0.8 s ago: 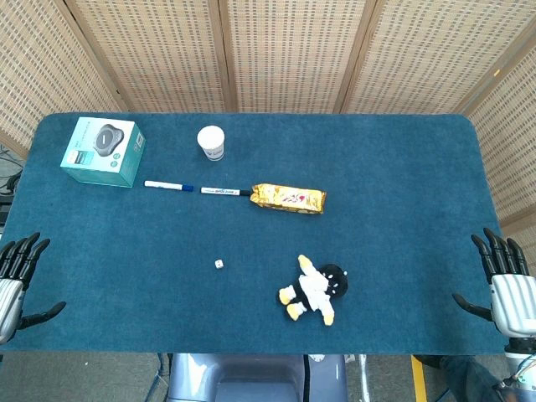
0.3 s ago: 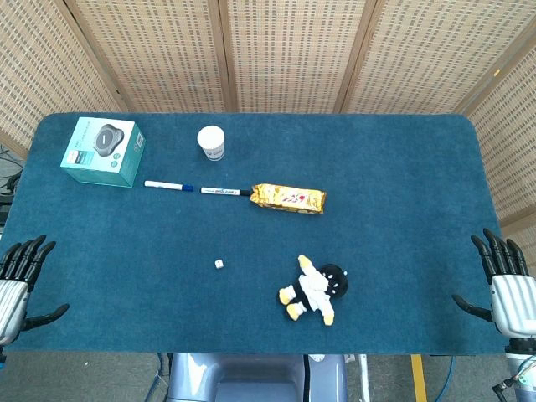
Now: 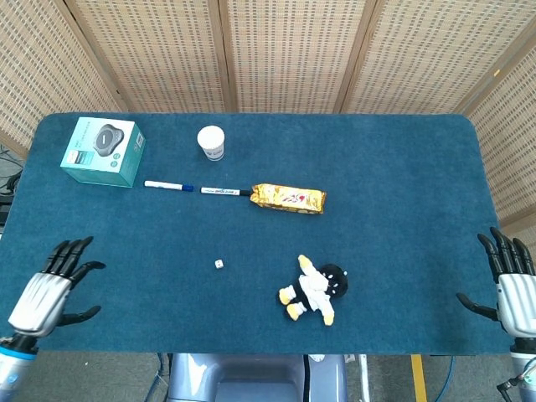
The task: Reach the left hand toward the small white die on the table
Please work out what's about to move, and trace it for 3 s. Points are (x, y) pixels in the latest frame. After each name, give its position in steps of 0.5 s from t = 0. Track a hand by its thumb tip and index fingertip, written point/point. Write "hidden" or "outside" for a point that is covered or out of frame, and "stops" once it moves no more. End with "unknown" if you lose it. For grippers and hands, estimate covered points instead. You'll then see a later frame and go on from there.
small white die: (219, 264) (219, 264) (219, 264) (219, 264) (220, 264) (219, 262) (213, 251)
left robot hand: (100, 307)/(106, 266) (156, 285)/(165, 260) (187, 277)/(196, 257) (213, 271)/(221, 255) (217, 268)/(223, 255) (218, 267)/(222, 258) (212, 255)/(217, 247)

